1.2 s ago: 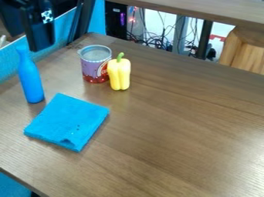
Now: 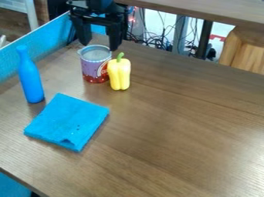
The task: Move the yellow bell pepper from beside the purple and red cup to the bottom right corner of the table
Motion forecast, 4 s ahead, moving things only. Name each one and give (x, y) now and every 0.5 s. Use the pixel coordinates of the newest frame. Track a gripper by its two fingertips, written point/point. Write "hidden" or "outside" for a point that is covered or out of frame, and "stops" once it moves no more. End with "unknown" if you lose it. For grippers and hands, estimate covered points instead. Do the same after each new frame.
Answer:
yellow bell pepper: (119, 73) (119, 73) (119, 73) (119, 74) (119, 74) (131, 57) (175, 58) (209, 116) (213, 159)
black robot gripper: (85, 45)/(113, 51) (97, 51)/(125, 56) (105, 56)/(131, 61) (110, 59)/(128, 63) (115, 64)/(120, 65) (126, 44)/(132, 45) (168, 43)/(174, 44) (203, 102)/(209, 104) (209, 147)/(215, 151)

